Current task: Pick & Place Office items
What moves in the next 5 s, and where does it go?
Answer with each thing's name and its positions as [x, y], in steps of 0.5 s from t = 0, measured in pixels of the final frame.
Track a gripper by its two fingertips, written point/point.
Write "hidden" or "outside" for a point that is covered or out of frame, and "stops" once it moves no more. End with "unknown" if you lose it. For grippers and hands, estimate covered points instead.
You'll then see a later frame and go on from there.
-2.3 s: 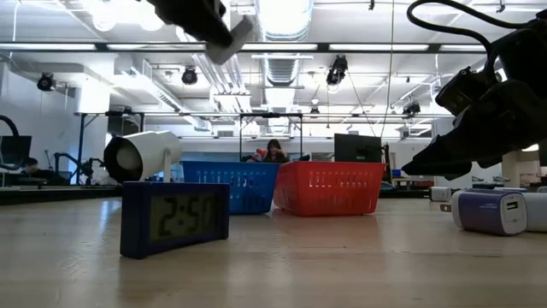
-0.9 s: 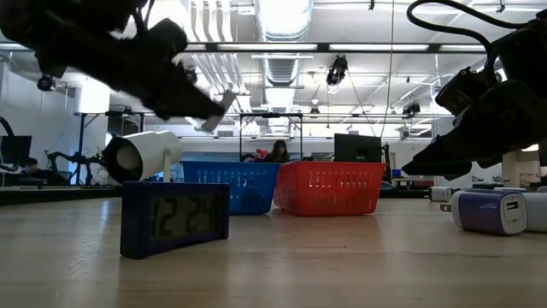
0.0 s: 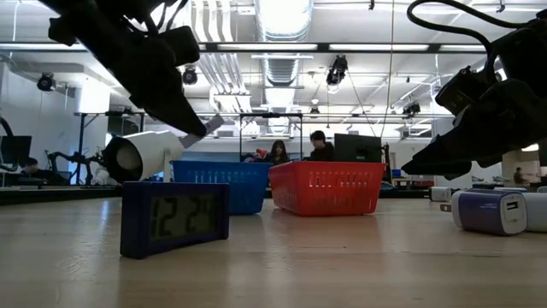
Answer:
robot's left gripper: [204, 136]/[204, 134] [202, 141]/[202, 136] [208, 142]/[207, 137] [242, 18]/outside outside [89, 58]/[50, 34] [83, 133]/[46, 120] [125, 112]/[98, 101] [127, 115]/[102, 102] [129, 114]/[105, 104] [131, 115]/[107, 106]
robot's right gripper: [413, 162]/[403, 172] [413, 162]/[403, 172] [413, 162]/[403, 172] [411, 141]/[398, 155] [434, 89]/[410, 117] [459, 31]/[428, 59] [496, 75]/[463, 98] outside/[527, 152] outside outside outside

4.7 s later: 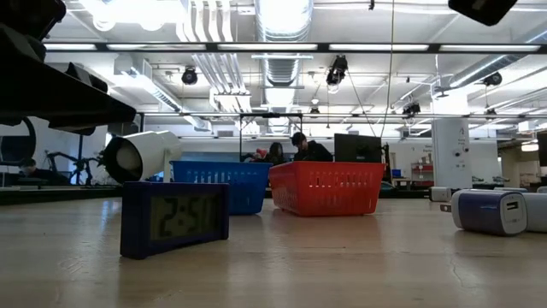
white USB charger: [533, 211] [533, 211] [533, 211] [533, 211] [533, 211] [533, 211] [533, 211] [533, 211] [530, 211] [516, 211] [405, 122]
purple USB charger: [488, 212] [488, 212] [488, 212] [488, 212] [488, 212] [488, 212] [487, 212] [486, 212] [485, 213] [481, 213] [477, 213]
robot's right gripper: outside outside/[519, 2] [523, 61]/[492, 97] outside/[520, 166] [540, 156]/[512, 174] outside/[543, 188] outside/[544, 208] outside outside/[521, 233] [523, 234]/[497, 232] [420, 135]/[408, 138]

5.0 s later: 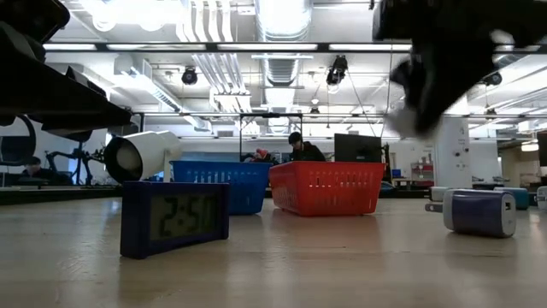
white USB charger: [405, 122] [383, 86] [362, 50] [311, 113] [318, 147] [334, 145] hidden hidden hidden hidden hidden
red plastic basket: [328, 188] [328, 188] [328, 188] [328, 188] [328, 188] [328, 188] [337, 188] [343, 188] stops
robot's left gripper: [126, 119]/[102, 107] [143, 81]/[120, 62] [160, 90]/[144, 76] [159, 106]/[143, 93] [154, 101]/[137, 87] [150, 61]/[131, 39] [147, 41]/[128, 16] [148, 38]/[128, 17] [144, 14]/outside stops
robot's right gripper: [420, 135]/[408, 138] outside/[369, 7] [367, 33]/[359, 45] [295, 104]/[293, 110] [322, 146]/[320, 150] [333, 148]/[330, 151] [355, 173]/[353, 181] [325, 86]/[323, 115] outside/[382, 18] outside outside

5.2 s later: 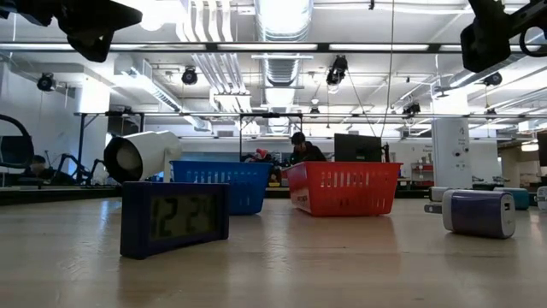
robot's left gripper: [142, 14]/outside [142, 14]/outside [142, 15]/outside [142, 15]/outside [145, 18]/outside [148, 20]/[135, 1] [149, 20]/outside [158, 41]/[154, 18] [144, 22]/[134, 2] [143, 79]/[141, 43] [176, 59]/[187, 8]
robot's right gripper: outside outside outside outside outside outside/[409, 1] [385, 23]/[374, 43] [386, 40]/[375, 58] [450, 87]/[427, 105] [507, 106]/[476, 124] [503, 63]/[471, 85]

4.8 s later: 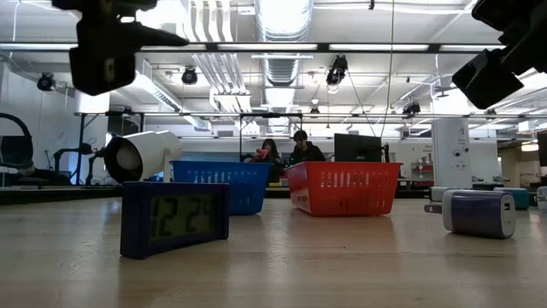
dark blue digital clock: [174, 219] [174, 219] [174, 219] [174, 219] [172, 220] [194, 217] [230, 206] [283, 140] [281, 73] [207, 98] hidden
robot's left gripper: [183, 44]/outside [143, 104]/[162, 56] [139, 130]/[169, 84] [152, 137]/[187, 96] [107, 236]/[149, 202] [149, 225]/[179, 198] [172, 218]/[184, 208] [293, 171]/[300, 159] [251, 57]/[252, 51] [187, 111]/[187, 108] [192, 122]/[193, 118]
robot's right gripper: [504, 70]/[472, 93] [496, 68]/[465, 88] [493, 67]/[463, 87] [491, 71]/[461, 89] [491, 71]/[461, 89] [490, 71]/[460, 89] [488, 71]/[459, 89] [480, 56]/[452, 76] [465, 26]/[440, 51] [452, 1]/[427, 32] [400, 55]/[389, 71]

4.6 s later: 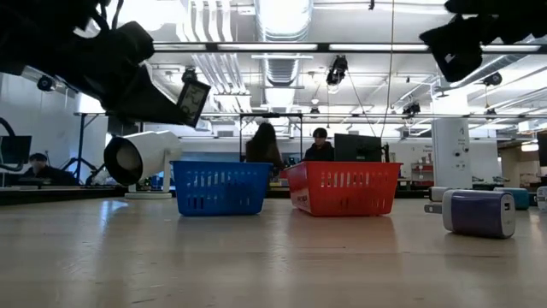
robot's left gripper: [185, 119]/[185, 116] [193, 121]/[193, 117] [187, 116]/[185, 107] [177, 114]/[174, 102] [171, 120]/[168, 109] [163, 122]/[160, 111] [159, 125]/[155, 113] stops
robot's right gripper: [445, 10]/[422, 39] [397, 61]/[387, 76] [421, 71]/[405, 91] [491, 9]/[458, 56] [505, 121]/[480, 141] [514, 162]/[486, 174] [492, 172]/[468, 182] [490, 177]/[470, 184] [510, 178]/[486, 182] stops

